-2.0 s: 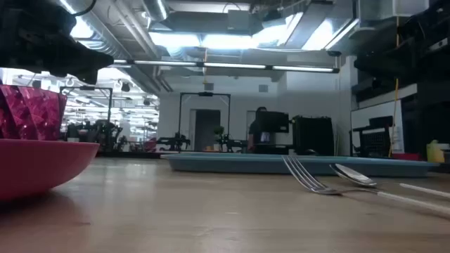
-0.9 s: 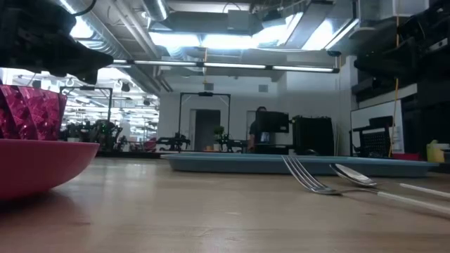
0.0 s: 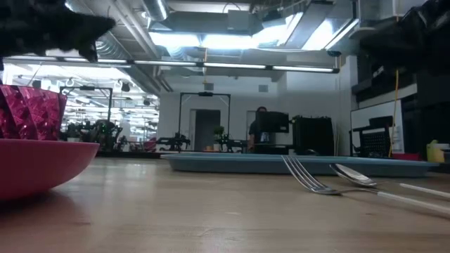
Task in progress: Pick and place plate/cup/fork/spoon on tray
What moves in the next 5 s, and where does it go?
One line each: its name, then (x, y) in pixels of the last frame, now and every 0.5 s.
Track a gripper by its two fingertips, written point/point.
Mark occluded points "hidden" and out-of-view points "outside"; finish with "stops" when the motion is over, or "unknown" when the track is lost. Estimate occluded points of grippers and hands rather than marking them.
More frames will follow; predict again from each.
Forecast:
robot's left gripper: (115, 21)/(115, 21) outside outside outside (101, 34)/(100, 29) (68, 71)/(67, 68) (42, 101)/(40, 99) (42, 103)/(40, 101) (48, 103)/(43, 102) (64, 89)/(60, 87) (61, 93)/(57, 92)
robot's right gripper: (364, 42)/(361, 45) outside outside outside outside outside outside outside (351, 0)/(348, 3) (351, 5)/(348, 8) (351, 8)/(348, 10)

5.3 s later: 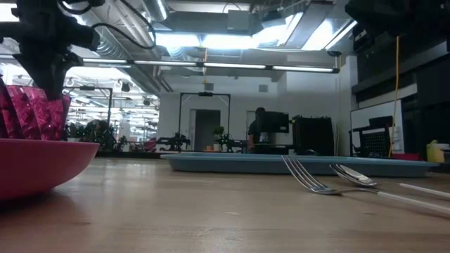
pink faceted cup: (35, 125) (27, 117) (15, 124) (17, 124) (18, 124) (18, 124) (18, 124) (18, 124) (17, 124) (15, 124) (55, 109)
robot's left gripper: (56, 100)/(51, 100) (53, 104)/(49, 103) (47, 103)/(42, 102) (58, 80)/(54, 78) (65, 93)/(61, 92) (74, 92)/(68, 92) (46, 85)/(34, 81) (51, 91)/(39, 89) (50, 100)/(38, 99) (50, 112)/(39, 111) (59, 103)/(59, 103)

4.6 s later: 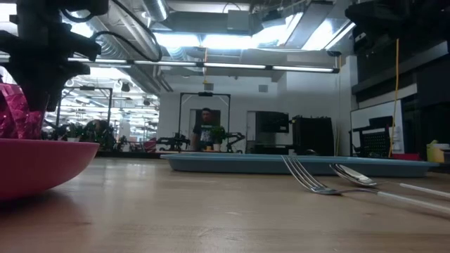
pink faceted cup: (15, 124) (65, 105) (212, 48) (231, 101) (215, 131) (212, 134) stops
robot's left gripper: (51, 112)/(41, 111) (81, 87)/(81, 87) (200, 34)/(200, 34) (224, 89)/(224, 89) (212, 117)/(212, 117) (208, 119)/(208, 119) (211, 121)/(211, 121) (216, 105)/(217, 105) (197, 72)/(198, 69) (98, 64)/(93, 58) (27, 101)/(18, 97)
robot's right gripper: (351, 12)/(348, 15) (351, 12)/(348, 15) (351, 5)/(348, 7) (351, 3)/(348, 6) (351, 3)/(348, 6) (351, 3)/(348, 6) (351, 3)/(348, 6) (351, 5)/(348, 8) (351, 9)/(348, 12) stops

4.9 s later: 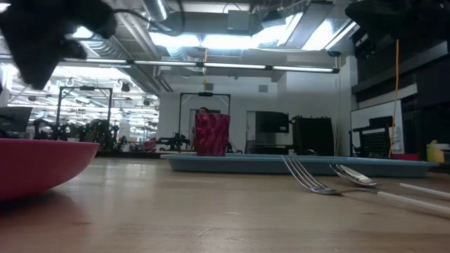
pink plastic plate: (38, 167) (38, 167) (38, 167) (38, 167) (48, 126) (127, 92) (223, 62) (281, 86) (304, 119) (297, 139) (282, 148)
robot's left gripper: (40, 89)/(33, 85) outside (1, 138)/outside outside (23, 179)/(15, 180) (100, 133)/(100, 133) (203, 63)/(203, 63) (249, 82)/(249, 82) (273, 113)/(273, 113) (265, 125)/(266, 125) (258, 127)/(261, 127)
robot's right gripper: (351, 11)/(348, 14) (351, 10)/(348, 13) (351, 10)/(348, 13) (351, 10)/(348, 13) (351, 7)/(348, 10) (351, 6)/(348, 9) (351, 2)/(348, 5) outside outside outside outside

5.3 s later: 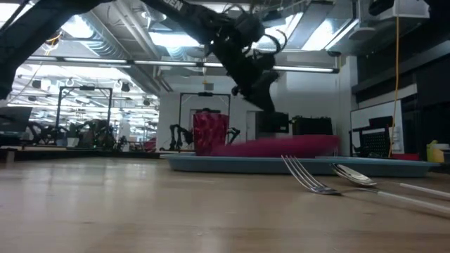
pink plastic plate: (274, 150) (281, 153) (283, 154) stops
robot's left gripper: (270, 110)/(274, 110) (236, 102)/(236, 101) (212, 135)/(212, 137) (217, 152)/(218, 153) (213, 152)/(214, 154) (146, 109)/(145, 111) (109, 89)/(105, 90) (95, 82)/(96, 82) (124, 79)/(124, 75) (126, 73)/(124, 68) (126, 72)/(123, 69)

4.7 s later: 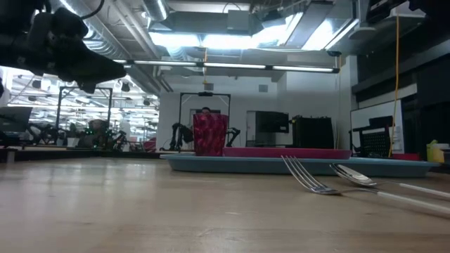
robot's right gripper: outside outside (311, 27)/(310, 31) (321, 118)/(323, 120) (363, 114)/(366, 116) (389, 121)/(391, 123) (406, 129)/(406, 131) (395, 127)/(395, 129) (392, 129)/(393, 131) (411, 142)/(421, 147) (394, 180)/(406, 180)

